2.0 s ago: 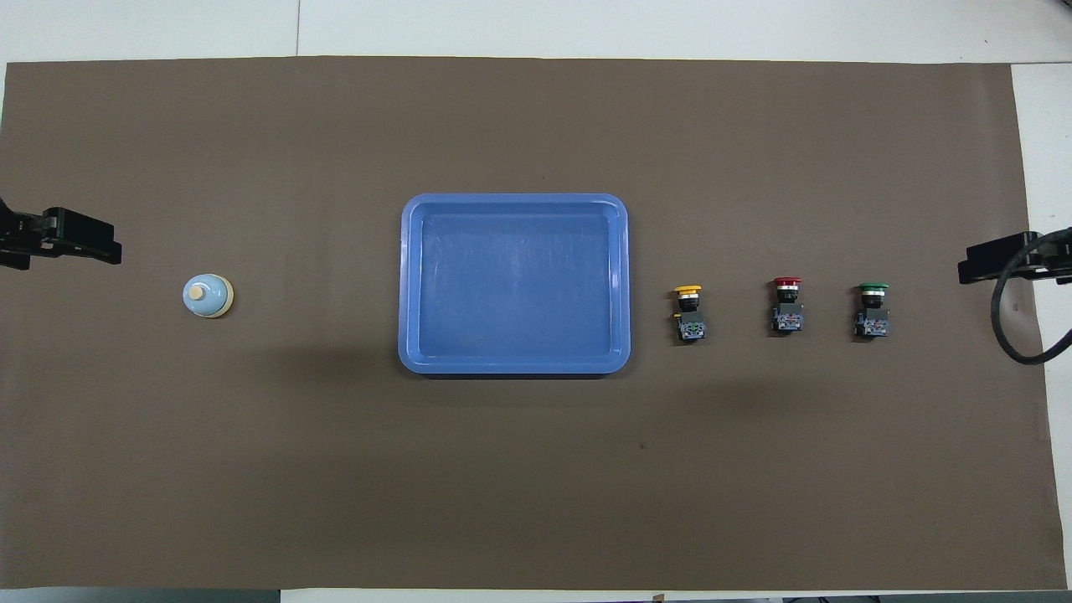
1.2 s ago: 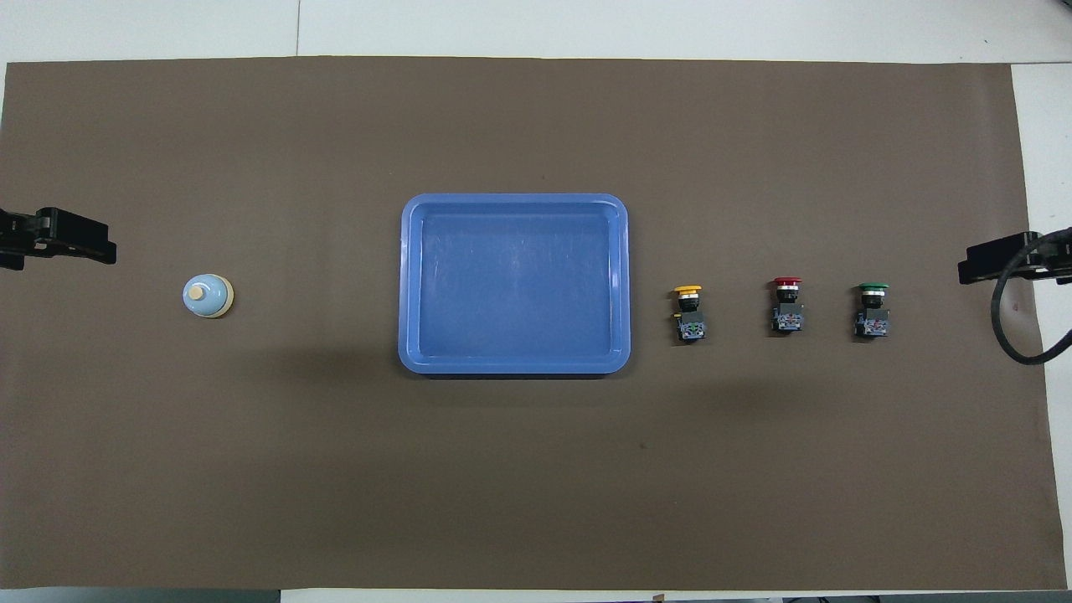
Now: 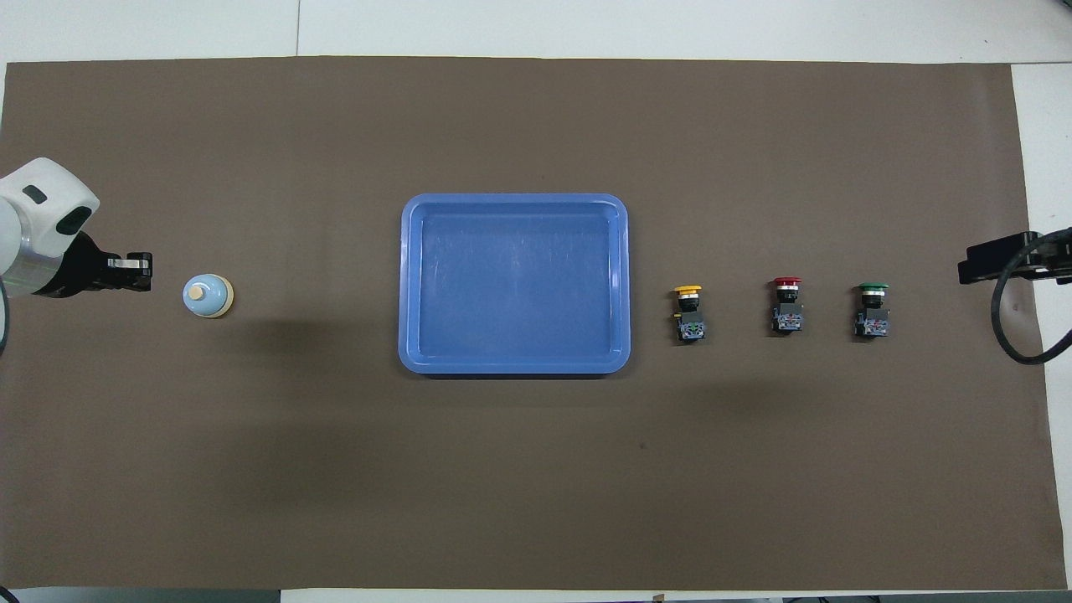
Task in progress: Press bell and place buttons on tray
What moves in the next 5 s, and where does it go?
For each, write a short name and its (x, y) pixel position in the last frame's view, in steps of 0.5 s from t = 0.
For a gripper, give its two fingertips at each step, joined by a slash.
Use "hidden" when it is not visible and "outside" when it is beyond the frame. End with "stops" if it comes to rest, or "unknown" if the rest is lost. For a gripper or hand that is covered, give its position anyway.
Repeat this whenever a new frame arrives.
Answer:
robot's left gripper: (123, 278)/(123, 279) (151, 286)/(150, 286) (167, 285)/(166, 285) (171, 281)/(170, 281) (173, 283)/(172, 283) (179, 287)/(179, 287) (148, 276)/(147, 277) (143, 276)/(96, 281) (129, 294)/(48, 302) (141, 299)/(59, 304) (126, 294)/(40, 299)
robot's right gripper: (1062, 272)/(969, 272) (1062, 272)/(969, 272) (1062, 272)/(969, 272) (1062, 272)/(969, 272) (1062, 272)/(969, 272) (1062, 272)/(969, 272) (1062, 272)/(969, 272) outside/(989, 277) (1000, 283)/(924, 279) (929, 325)/(867, 324) (917, 333)/(858, 331)

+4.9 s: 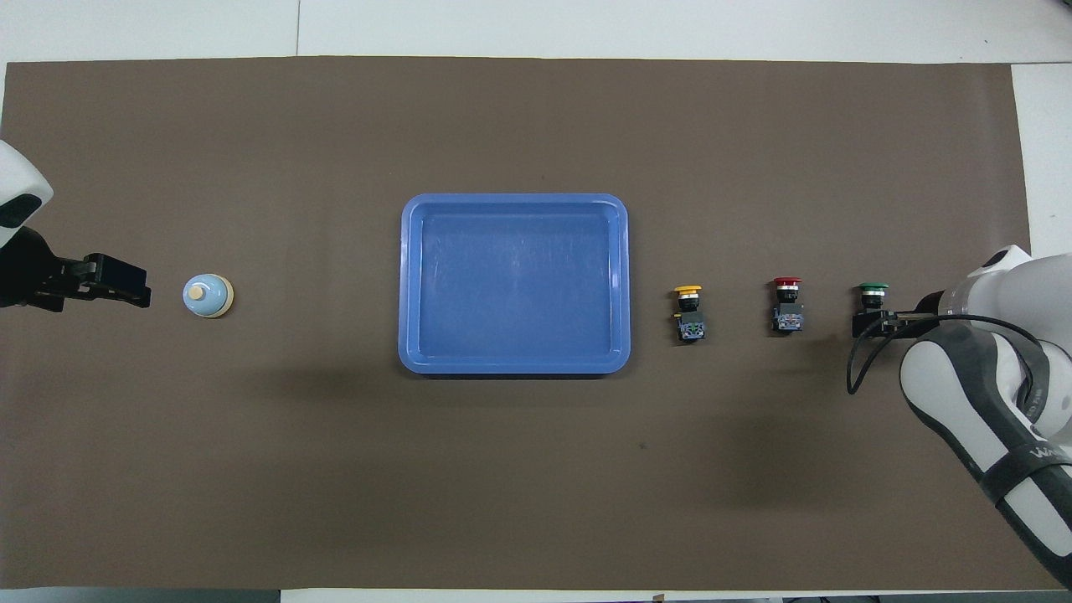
green push button: (873, 312) (876, 312) (881, 290) (738, 265) (605, 305) (589, 308) (598, 300) stops
robot's right gripper: (919, 331)/(859, 329) (899, 335)/(864, 334) (903, 315)/(877, 315) (755, 296)/(726, 296) (625, 335)/(598, 335) (606, 336)/(580, 334) (614, 326)/(589, 324) (632, 323)/(578, 317) (744, 287)/(681, 281) (819, 312)/(759, 309) (823, 320)/(765, 315)

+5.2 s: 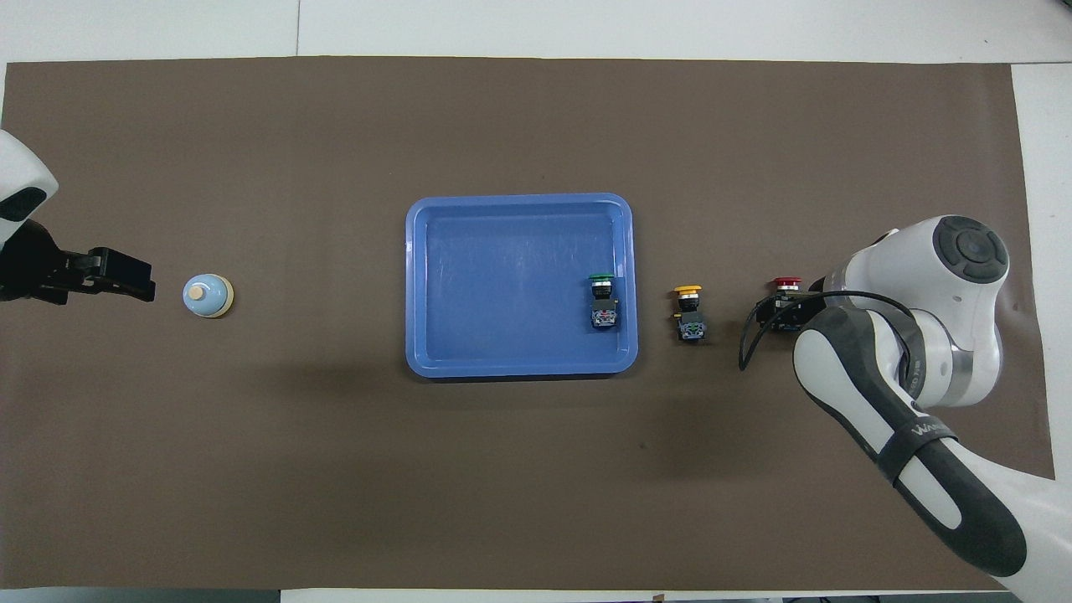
red push button: (787, 305) (783, 296) (715, 251) hidden hidden hidden hidden (531, 312) stops
robot's right gripper: (816, 324)/(764, 320) (799, 318)/(774, 317) (721, 277)/(693, 277) (556, 297)/(528, 297) (556, 304)/(530, 304) (549, 324)/(523, 324) (562, 322)/(514, 322) (676, 280)/(611, 282) (738, 306)/(679, 313) (741, 307)/(683, 316) (726, 313)/(669, 324)

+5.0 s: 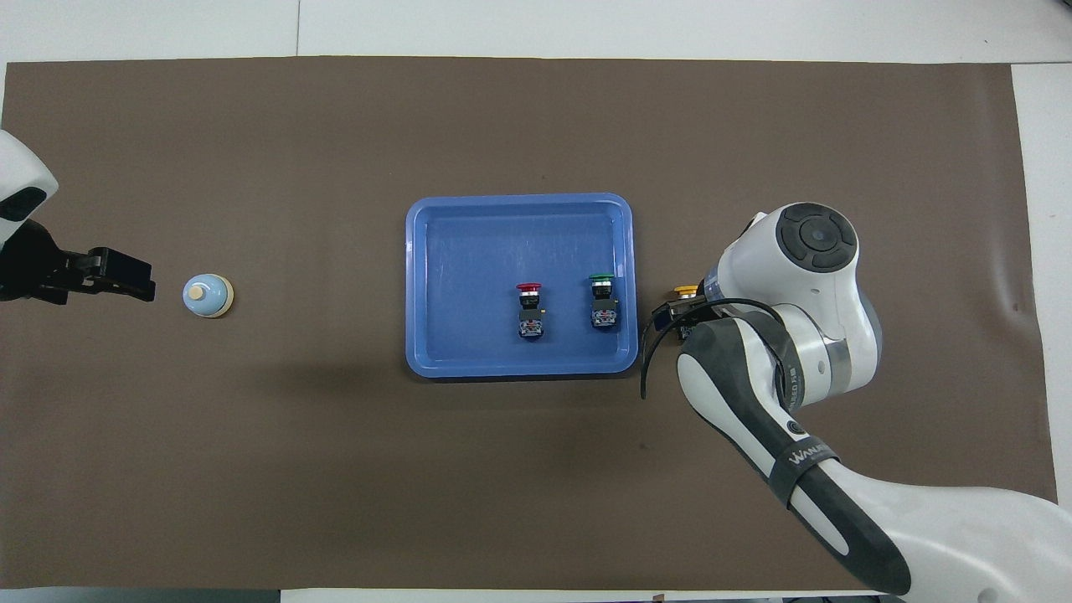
yellow push button: (688, 313) (680, 313) (674, 305) (677, 293) hidden hidden hidden hidden (454, 312) stops
robot's right gripper: (726, 313)/(669, 324) (706, 322)/(658, 330) (690, 326)/(665, 328) (666, 296)/(638, 299) (514, 305)/(486, 307) (471, 331)/(444, 334) (464, 327)/(438, 329) (493, 307)/(439, 312) (602, 245)/(531, 253) (814, 222)/(730, 234) (1006, 245)/(909, 250)

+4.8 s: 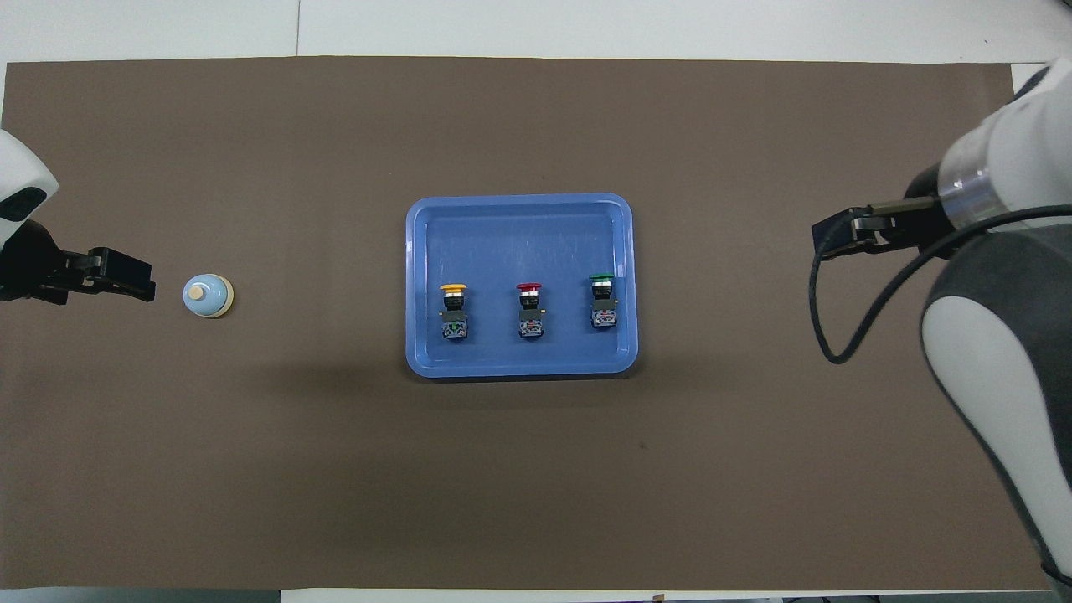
robot's left gripper: (130, 289)/(43, 293) (130, 289)/(43, 293) (130, 289)/(43, 293) (130, 289)/(43, 293) (115, 272)/(76, 276) (111, 286)/(110, 286) (150, 286)/(149, 286) (169, 284)/(168, 285) (180, 283)/(179, 283) (175, 284)/(175, 285) (152, 267)/(126, 270)
robot's right gripper: (917, 241)/(825, 248) (1057, 255)/(957, 255) (1062, 271)/(963, 269) (1047, 281)/(952, 279) stops

